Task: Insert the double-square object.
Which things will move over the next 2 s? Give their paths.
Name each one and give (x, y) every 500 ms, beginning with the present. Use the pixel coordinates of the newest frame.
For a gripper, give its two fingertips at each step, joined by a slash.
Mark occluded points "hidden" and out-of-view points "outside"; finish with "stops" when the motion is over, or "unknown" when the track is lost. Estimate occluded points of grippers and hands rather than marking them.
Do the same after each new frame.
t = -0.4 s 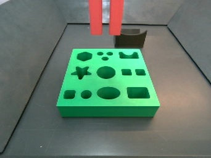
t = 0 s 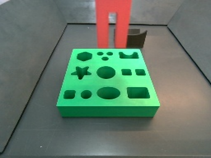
red double-square peg: (113, 11) (126, 23) (135, 37) (137, 47) (140, 56)
robot gripper: outside (108, 12)/(146, 12) (119, 29)/(154, 29) (122, 40)/(155, 40) (125, 51)/(157, 51)

